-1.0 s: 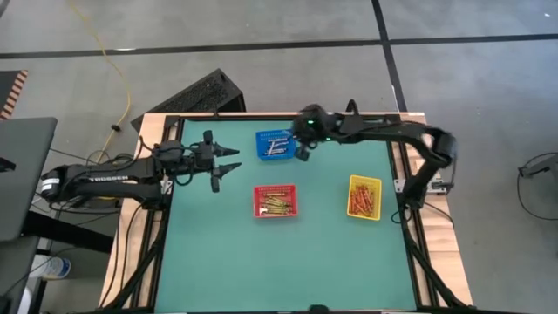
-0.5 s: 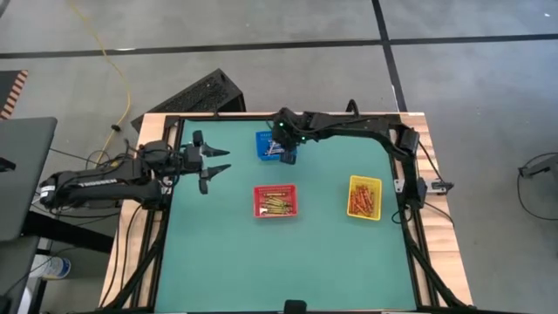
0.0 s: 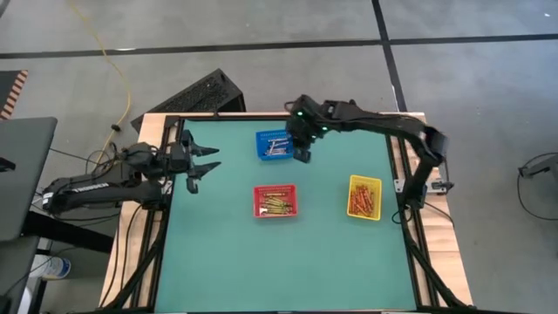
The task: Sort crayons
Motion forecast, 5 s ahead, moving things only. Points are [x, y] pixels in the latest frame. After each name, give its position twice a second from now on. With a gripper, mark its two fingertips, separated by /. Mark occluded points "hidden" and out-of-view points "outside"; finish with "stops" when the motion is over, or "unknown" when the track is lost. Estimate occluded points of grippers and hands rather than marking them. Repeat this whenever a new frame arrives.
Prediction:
robot's right gripper: [288, 146]/[289, 140] [309, 174]/[309, 168] [326, 172]/[327, 166] [339, 175]/[340, 169] [344, 170]/[346, 164] [344, 172]/[345, 167] stops

